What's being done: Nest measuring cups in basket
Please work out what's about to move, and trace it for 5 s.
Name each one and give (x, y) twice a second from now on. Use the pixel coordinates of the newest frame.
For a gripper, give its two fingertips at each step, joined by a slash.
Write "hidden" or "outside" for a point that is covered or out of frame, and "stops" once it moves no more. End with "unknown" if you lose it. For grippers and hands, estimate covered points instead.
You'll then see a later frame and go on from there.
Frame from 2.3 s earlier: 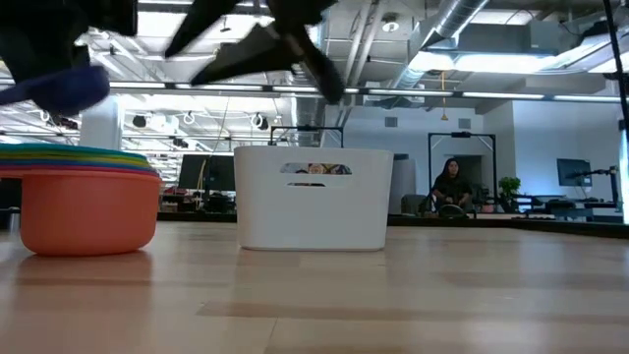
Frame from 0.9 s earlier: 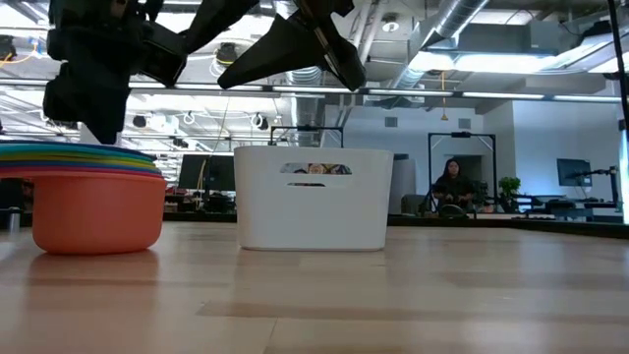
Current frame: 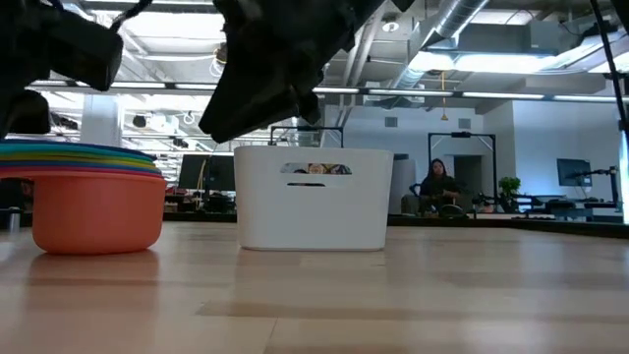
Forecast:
purple measuring cup: (79, 157) (75, 156) (74, 157) (76, 158) (99, 159) (105, 160) (109, 160) (109, 160) (109, 160) (101, 159) (86, 158)
teal measuring cup: (82, 165) (79, 165) (78, 165) (82, 167) (101, 168) (105, 168) (108, 168) (108, 168) (108, 168) (104, 167) (96, 166)
green measuring cup: (84, 174) (81, 174) (80, 174) (82, 175) (98, 175) (109, 176) (112, 176) (112, 176) (112, 176) (108, 176) (102, 175)
yellow measuring cup: (85, 182) (83, 182) (82, 182) (82, 183) (88, 182) (98, 183) (101, 183) (101, 183) (101, 183) (99, 183) (95, 183)
blue measuring cup: (86, 191) (84, 191) (83, 191) (84, 192) (89, 191) (97, 192) (100, 192) (100, 192) (100, 192) (98, 192) (95, 192)
robot's left gripper: outside outside outside outside (22, 192)/(22, 192) (57, 170)/(57, 170) (71, 75)/(71, 75) (141, 26)/(141, 26) (155, 23)/(155, 23) (158, 49)/(158, 49) (158, 48)/(158, 48)
robot's right gripper: (204, 131)/(217, 141) (156, 120)/(173, 133) (152, 153)/(173, 167) (155, 162)/(177, 178) (161, 166)/(180, 178) (159, 146)/(178, 161) (187, 74)/(212, 103) (158, 83)/(187, 122) (150, 135)/(179, 163) (133, 127)/(168, 163) (124, 152)/(167, 190)

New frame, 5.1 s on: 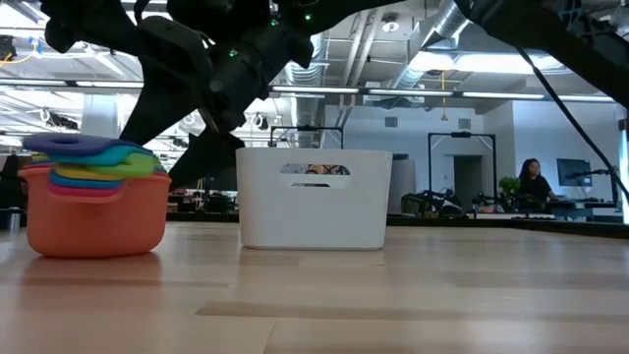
purple measuring cup: (84, 157) (73, 154) (69, 152) (69, 152) (69, 150) (59, 141) (79, 122) (162, 134) (206, 5) (287, 29) (305, 108)
teal measuring cup: (94, 166) (83, 164) (76, 163) (78, 163) (79, 161) (64, 153) (77, 137) (158, 144) (204, 11) (286, 38) (306, 116)
green measuring cup: (101, 175) (95, 175) (91, 174) (92, 173) (92, 172) (77, 166) (85, 150) (159, 152) (203, 17) (285, 45) (306, 123)
yellow measuring cup: (94, 183) (87, 183) (82, 182) (83, 182) (85, 181) (69, 176) (74, 161) (152, 160) (201, 23) (283, 52) (304, 130)
blue measuring cup: (94, 192) (88, 192) (83, 192) (83, 191) (85, 191) (68, 188) (72, 173) (148, 170) (200, 30) (281, 61) (303, 138)
pink measuring cup: (94, 201) (89, 202) (84, 203) (84, 202) (85, 202) (68, 200) (71, 186) (144, 180) (198, 39) (279, 70) (302, 146)
large orange measuring cup: (95, 213) (91, 215) (87, 216) (88, 216) (88, 215) (71, 214) (71, 203) (141, 193) (195, 50) (275, 82) (300, 157)
robot's right gripper: (122, 149)/(164, 189) (110, 141)/(153, 189) (98, 156)/(140, 201) (104, 166)/(141, 205) (108, 171)/(140, 204) (106, 198)/(131, 220) (122, 203)/(134, 214) (148, 161)/(158, 173) (195, 40)/(200, 57) (269, 65)/(272, 77) (315, 117)/(319, 126)

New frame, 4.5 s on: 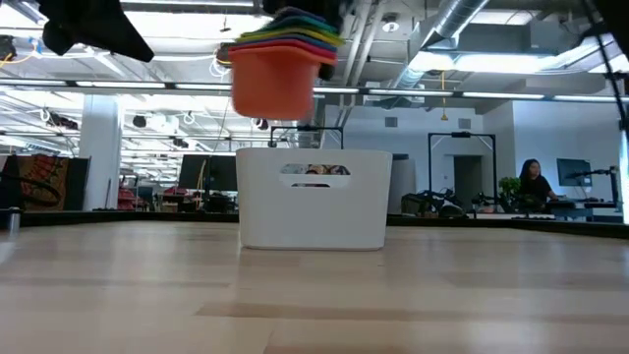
purple measuring cup: (287, 29) (305, 108) (314, 165) (310, 181) stops
teal measuring cup: (286, 38) (306, 116) (317, 172) (316, 187) stops
green measuring cup: (285, 45) (306, 123) (319, 178) (321, 193) stops
yellow measuring cup: (283, 52) (304, 130) (316, 185) (316, 199) stops
blue measuring cup: (281, 61) (303, 138) (316, 192) (316, 205) stops
pink measuring cup: (279, 70) (302, 146) (316, 199) (316, 211) stops
large orange measuring cup: (275, 82) (300, 157) (316, 208) (316, 219) stops
robot's left gripper: (157, 51)/(157, 51) (161, 56)/(161, 56) (163, 63)/(163, 63) (165, 66)/(165, 66) (165, 66)/(165, 66) (166, 65)/(166, 65) (180, 45)/(180, 45) (204, 95)/(204, 95) (222, 90)/(222, 90) (184, 77)/(184, 77) (170, 68)/(170, 68)
robot's right gripper: (269, 65)/(272, 77) (315, 117)/(319, 126) (311, 175)/(317, 182) (312, 185)/(318, 191) (308, 183)/(323, 195) (320, 104)/(334, 121) (368, 23)/(373, 45) (442, 0)/(435, 14) (474, 28)/(473, 29) (481, 42)/(481, 43) (486, 40)/(486, 40)

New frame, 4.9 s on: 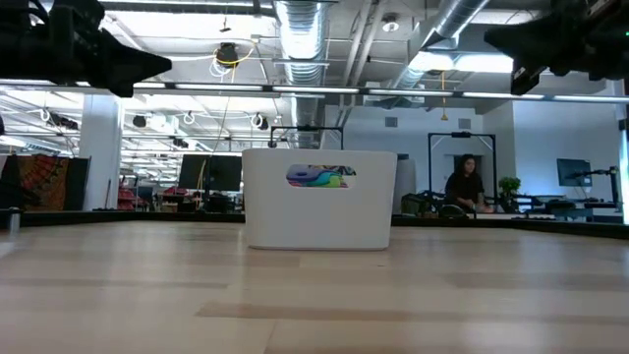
robot's left gripper: (169, 65)/(169, 65) (169, 76)/(169, 76) (170, 77)/(170, 77) (165, 97)/(165, 97) (162, 104)/(162, 104) (163, 110)/(163, 110) stops
robot's right gripper: (486, 32)/(486, 32) (497, 41)/(497, 41) (498, 58)/(498, 58) (498, 89)/(498, 90) (500, 85)/(499, 85) (488, 96)/(486, 99) stops

